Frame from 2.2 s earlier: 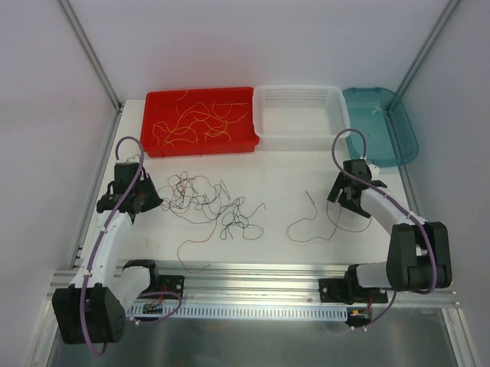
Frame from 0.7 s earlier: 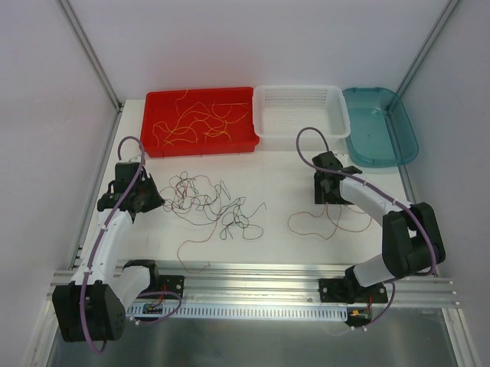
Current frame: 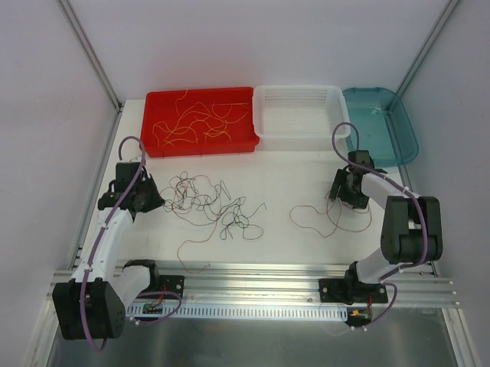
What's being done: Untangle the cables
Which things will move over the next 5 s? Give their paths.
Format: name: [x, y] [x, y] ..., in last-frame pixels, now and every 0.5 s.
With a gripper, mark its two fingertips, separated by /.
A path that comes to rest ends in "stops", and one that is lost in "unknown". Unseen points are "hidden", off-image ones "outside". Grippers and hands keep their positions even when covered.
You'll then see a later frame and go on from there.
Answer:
thin red cable: [332, 216] [331, 189] [329, 155] [320, 105] [305, 110] [298, 116] stops
thin red cable: [197, 220] [197, 220] [197, 220] [197, 220] [197, 220] [197, 220] [197, 220] [197, 220] [200, 220] [244, 169] [294, 164]
thin red cable: [186, 195] [187, 195] [188, 195] [188, 195] [189, 195] [190, 195] [192, 195] [193, 195] [194, 195] [202, 195] [212, 195]
thin black cable: [237, 218] [237, 218] [237, 218] [237, 218] [237, 218] [237, 218] [237, 218] [237, 218] [240, 219] [246, 222] [261, 222]
thin black cable: [194, 199] [195, 199] [196, 199] [196, 199] [197, 199] [198, 199] [200, 199] [201, 199] [203, 199] [208, 195] [213, 196]
robot's left gripper: [163, 202]/[164, 201] [164, 202]/[165, 201] [166, 202]/[167, 201] [166, 202]/[167, 202] [167, 204]/[168, 203] [169, 203]/[170, 202] [172, 201]/[173, 201] [174, 200]/[175, 200] [174, 200]/[175, 199] [172, 199]/[173, 199] [167, 199]/[168, 198]
robot's right gripper: [334, 200]/[351, 206] [336, 201]/[336, 201] [342, 140]/[342, 140] [336, 80]/[336, 80] [302, 95]/[318, 98] [296, 103]/[318, 104] [235, 192]/[250, 186] [222, 205]/[230, 202] [223, 202]/[224, 202] [270, 142]/[270, 142] [354, 133]/[354, 133]

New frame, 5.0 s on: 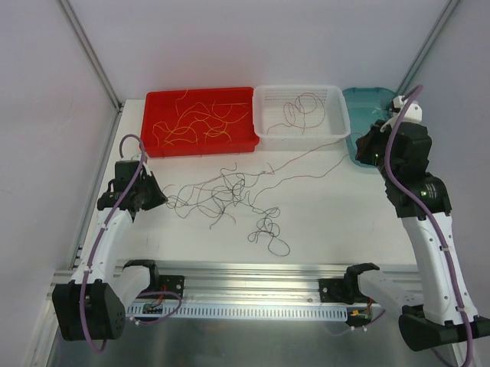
thin red cable: [297, 164] [310, 177] [296, 166] [293, 175] [297, 189] [294, 186] [299, 189] [311, 194] [322, 200] [351, 201] [384, 200]
thin red cable: [213, 195] [226, 193] [226, 194] [229, 196] [234, 199] [235, 199] [233, 200] [230, 201] [227, 203] [212, 208] [193, 215]
thin black cable: [262, 222] [268, 226] [262, 222] [259, 223] [261, 228] [261, 229] [261, 229] [262, 230] [262, 231] [258, 229] [251, 226]
thin black cable: [213, 196] [214, 198] [217, 198] [220, 199] [224, 202] [227, 203] [225, 206] [220, 209] [216, 213] [208, 218] [200, 223]
robot's left gripper: [165, 199]/[166, 198] [150, 198]/[151, 198] [153, 199]/[154, 199] [161, 197]/[162, 196] [179, 191]/[201, 188] [229, 193]/[249, 199] [256, 184]/[270, 187] [273, 181]/[274, 182] [248, 186]/[249, 186] [215, 188]/[216, 188] [199, 196]/[199, 196]
robot's right gripper: [359, 140]/[359, 140] [368, 160]/[368, 160] [344, 95]/[344, 95] [341, 174]/[341, 174] [340, 172]/[340, 172] [324, 173]/[324, 173] [320, 175]/[320, 175] [320, 176]/[320, 176] [360, 180]/[360, 180] [374, 174]/[374, 174] [410, 148]/[410, 148]

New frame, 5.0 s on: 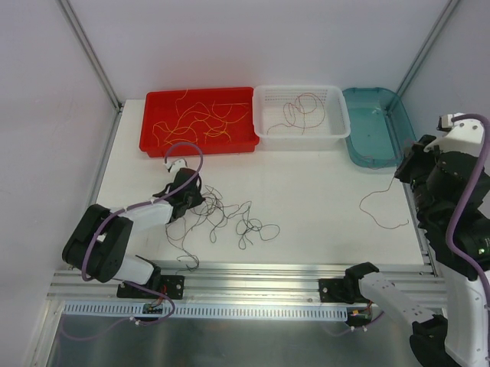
thin red cable: [387, 200] [352, 180] [325, 124] [309, 110] [302, 121] stops
thin red cable: [191, 216] [192, 216] [193, 216] [193, 216] [193, 216] [193, 216] [193, 216] [197, 216] [209, 215] [211, 212] [197, 193]
thin black cable: [250, 226] [250, 226] [250, 226] [250, 226] [250, 226] [250, 226] [252, 225] [264, 222] [285, 219] [291, 220] [307, 216]
thin black cable: [199, 223] [200, 222] [201, 222] [201, 222] [201, 222] [201, 222] [201, 222] [205, 221] [217, 220] [222, 220] [231, 218]
robot's left gripper: [199, 196]/[199, 196] [188, 175]/[208, 169] [162, 171]/[191, 167] [150, 192]/[179, 189] [149, 192]/[179, 189] [156, 194]/[185, 192] [161, 197]/[189, 196] [164, 199]/[192, 198] [180, 201]/[203, 202] [206, 195]/[222, 201] [212, 197]/[213, 198]
robot's right gripper: [409, 148]/[409, 148] [369, 148]/[369, 148] [354, 75]/[354, 75] [325, 57]/[325, 57] [308, 104]/[329, 102] [270, 159]/[290, 155] [239, 216]/[258, 211] [257, 212]/[257, 212] [283, 204]/[283, 204] [286, 208]/[286, 208] [289, 207]/[289, 207]

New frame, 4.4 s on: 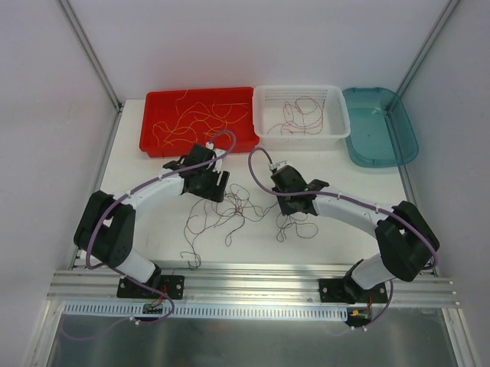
thin red cable: [213, 214] [199, 196] [185, 178] [186, 179] [186, 180] [222, 191] [239, 199] [240, 199] [249, 183] [290, 135] [295, 125]
thin black cable: [289, 220] [305, 216] [321, 213] [325, 217] [329, 222] stops
thin black cable: [220, 220] [230, 218] [239, 216] [247, 218] [256, 220] stops
robot's left gripper: [206, 193]/[222, 199] [213, 200]/[214, 200] [161, 164]/[162, 164] [125, 170]/[126, 169] [167, 166]/[168, 166] [224, 189]/[225, 189] [230, 194]/[230, 194] [230, 194]/[230, 194] [219, 185]/[235, 197] [207, 179]/[230, 191] [201, 181]/[225, 191]
robot's right gripper: [286, 208]/[286, 208] [287, 207]/[287, 207] [330, 197]/[330, 197] [343, 201]/[343, 201] [316, 196]/[334, 197] [267, 196]/[285, 186] [243, 196]/[262, 184] [248, 192]/[250, 190] [264, 175]/[264, 175] [320, 121]/[320, 121] [321, 95]/[321, 95]

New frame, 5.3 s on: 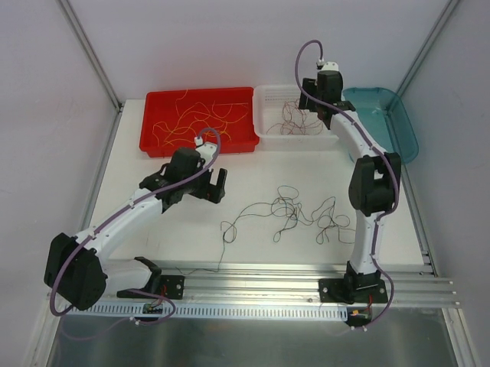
thin black cable: [329, 222] [329, 222] [329, 222] [329, 222] [325, 217] [311, 207] [285, 199] [303, 221] [305, 222] [298, 216] [279, 201]
thin black cable: [256, 220] [256, 220] [256, 220] [256, 220] [256, 209] [259, 188] [271, 165] [275, 189] [277, 191] [265, 189] [234, 180]
robot's left gripper: [200, 183]/[224, 193] [201, 183]/[225, 193] [202, 184]/[226, 194] [202, 185]/[226, 194] [202, 186]/[226, 195] [201, 185]/[225, 195] [201, 184]/[225, 194] [217, 192]/[241, 197] [251, 190]/[275, 185] [268, 194]/[273, 193] [215, 188]/[216, 188]
robot's right gripper: [304, 101]/[322, 102] [310, 133]/[333, 134] [320, 194]/[340, 196] [297, 197]/[314, 195] [288, 189]/[290, 188] [285, 109]/[285, 109] [298, 153]/[298, 153] [310, 196]/[310, 196] [304, 200]/[304, 200] [303, 200]/[303, 200] [321, 196]/[321, 196]

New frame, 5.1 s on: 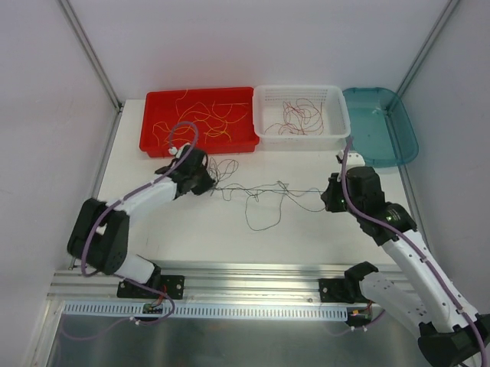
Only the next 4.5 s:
thin black cable: [276, 198] [295, 180] [283, 203] [274, 221] [269, 225] [269, 224] [269, 221] [271, 221] [280, 218] [305, 211]
thin black cable: [228, 178] [211, 186] [215, 190] [219, 193] [222, 193] [223, 193] [226, 194] [232, 195] [234, 192] [231, 184]
robot's left gripper: [210, 187]/[211, 186] [155, 194]/[156, 193] [153, 196]/[158, 193] [172, 209]/[191, 198] [190, 220]/[210, 213] [194, 221]/[213, 213] [202, 223]/[220, 212] [229, 218]/[244, 208] [247, 211]/[251, 208] [222, 201]/[225, 199]
robot's right gripper: [324, 195]/[324, 195] [378, 167]/[378, 167] [357, 181]/[357, 181] [319, 192]/[339, 192] [251, 216]/[265, 209] [238, 229]/[238, 229] [240, 216]/[240, 216] [243, 217]/[243, 217] [250, 212]/[250, 212] [306, 186]/[306, 186]

